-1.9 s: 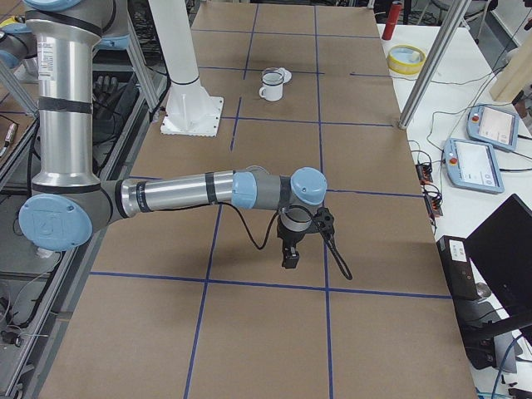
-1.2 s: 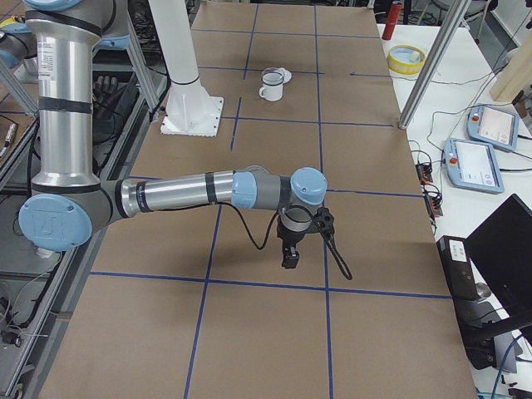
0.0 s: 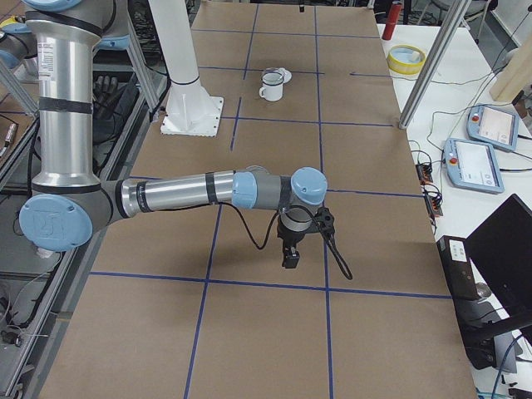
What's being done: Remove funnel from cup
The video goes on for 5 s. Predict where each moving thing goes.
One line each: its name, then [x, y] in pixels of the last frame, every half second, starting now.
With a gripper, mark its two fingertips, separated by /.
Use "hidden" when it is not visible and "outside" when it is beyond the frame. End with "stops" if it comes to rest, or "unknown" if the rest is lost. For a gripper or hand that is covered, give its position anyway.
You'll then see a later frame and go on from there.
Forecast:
clear funnel: [273, 76] [273, 76] [273, 76] [273, 76] [273, 76] [279, 68] [285, 58] [292, 48] [316, 51] [341, 55] [346, 66]
robot's left gripper: [300, 8]/[300, 16] [281, 40]/[282, 49] [274, 59]/[275, 69] [271, 74]/[271, 84] [271, 79]/[271, 89] [271, 85]/[271, 86] [272, 74]/[273, 74] [293, 51]/[294, 52] [331, 42]/[331, 42] [354, 48]/[354, 47] [351, 64]/[351, 64]

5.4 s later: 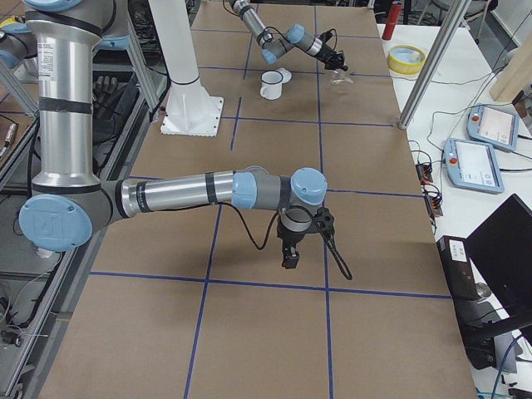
robot's left gripper: [345, 72]/[346, 72] [342, 74]/[346, 71] [334, 76]/[345, 70] [321, 77]/[332, 77] [311, 61]/[320, 66] [305, 47]/[309, 54] [291, 59]/[294, 69] [284, 62]/[286, 71] [282, 64]/[284, 73] [283, 67]/[284, 75] [282, 69]/[284, 76]

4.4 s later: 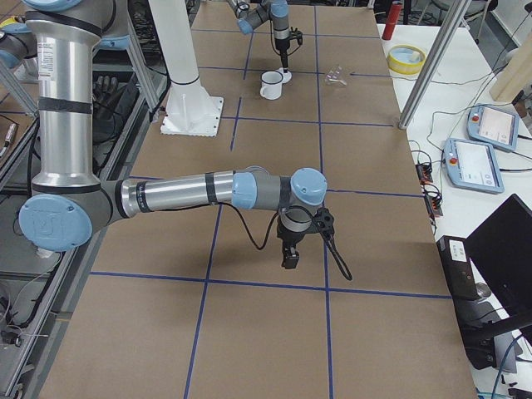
white lid with knob: [282, 76] [282, 76] [282, 76] [282, 76] [282, 76] [282, 70] [284, 53] [278, 59] [271, 68] [270, 71] [270, 73]
robot's left gripper: [283, 67]/[284, 75] [283, 69]/[284, 76] [282, 70]/[283, 76] [282, 70]/[282, 76] [281, 72]/[282, 76] [281, 68]/[282, 71] [284, 48]/[285, 51] [277, 52]/[278, 55] [270, 64]/[271, 68] [269, 68]/[271, 72] [270, 69]/[271, 73]

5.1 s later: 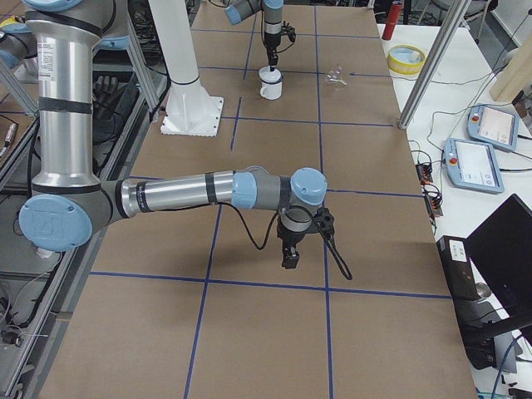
robot's left gripper: [270, 69]/[271, 73] [270, 69]/[272, 74] [269, 65]/[273, 75] [271, 67]/[274, 77] [272, 69]/[275, 78] [272, 69]/[275, 79] [272, 70]/[275, 79] [272, 71]/[276, 80] [273, 69]/[277, 78] [288, 50]/[291, 57] [309, 24]/[309, 32]

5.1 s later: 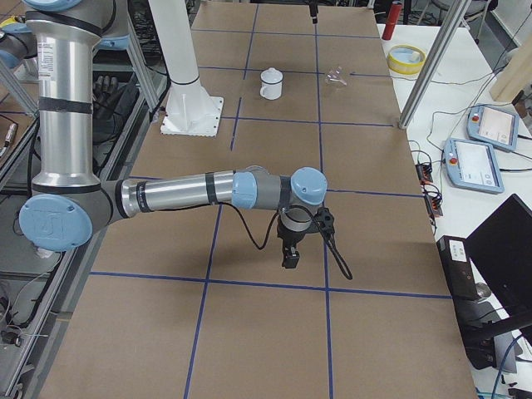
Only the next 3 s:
robot's left gripper: [314, 18]/[313, 27] [329, 1]/[326, 9] outside outside outside stops

